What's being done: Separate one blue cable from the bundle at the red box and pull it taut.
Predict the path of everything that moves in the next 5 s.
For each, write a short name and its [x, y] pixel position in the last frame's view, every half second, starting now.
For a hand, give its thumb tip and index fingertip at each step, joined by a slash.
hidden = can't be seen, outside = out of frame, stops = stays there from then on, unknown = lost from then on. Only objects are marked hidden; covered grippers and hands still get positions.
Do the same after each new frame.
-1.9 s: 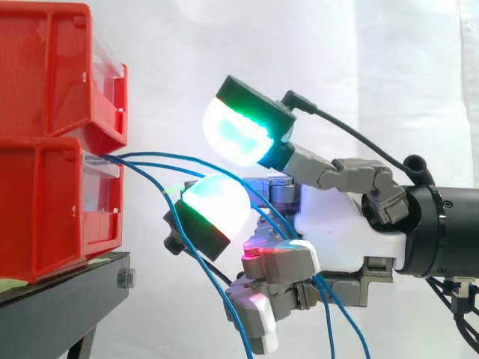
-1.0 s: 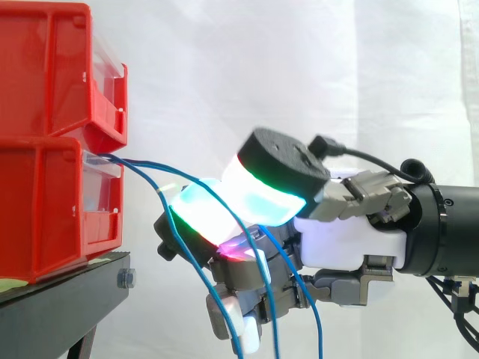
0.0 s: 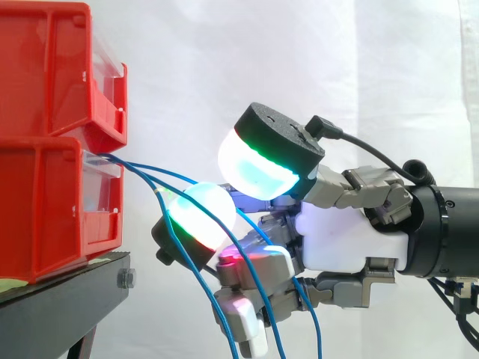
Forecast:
blue cable: [243, 215] [278, 200] [266, 209] [258, 205] [258, 211] [263, 208] [267, 203] [267, 204] [265, 212] [267, 209] [267, 215]
five-fingered robot hand: [248, 175]/[211, 202] [275, 152]/[237, 193] [270, 162]/[233, 206] [257, 164]/[223, 209] [255, 184]/[220, 228] [251, 170]/[220, 218] [248, 157]/[221, 209] [249, 163]/[225, 209] [250, 186]/[228, 216] [248, 176]/[227, 214] [248, 189]/[227, 214]

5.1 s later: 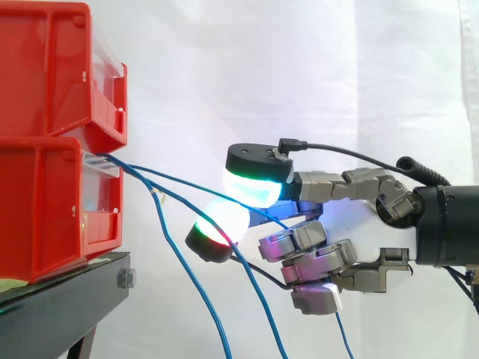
blue cable: [267, 216] [269, 214] [271, 211] [270, 209] [263, 217] [259, 225] [262, 217] [266, 203] [271, 197] [276, 193] [281, 190]
five-fingered robot hand: [248, 194]/[228, 214] [251, 182]/[230, 205] [255, 171]/[232, 197] [256, 159]/[233, 193] [254, 162]/[229, 218] [252, 171]/[226, 241] [250, 171]/[229, 228] [245, 174]/[228, 204] [246, 171]/[231, 196] [249, 168]/[234, 191] [252, 164]/[238, 187]

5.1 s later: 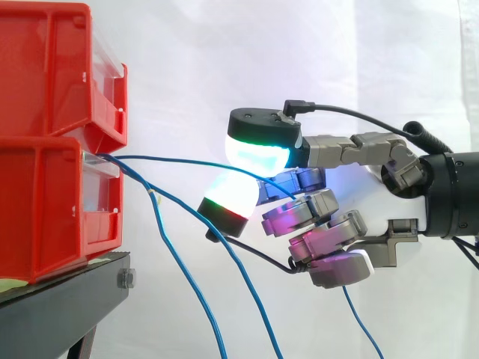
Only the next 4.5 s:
blue cable: [282, 189] [285, 182] [284, 171] [280, 158] [283, 166] [286, 180] [285, 188] [284, 191] stops
five-fingered robot hand: [252, 164]/[239, 186] [254, 151]/[240, 174] [255, 140]/[242, 161] [256, 132]/[242, 152] [262, 142]/[248, 162] [269, 159]/[256, 180] [274, 171]/[261, 193] [275, 174]/[263, 196] stops

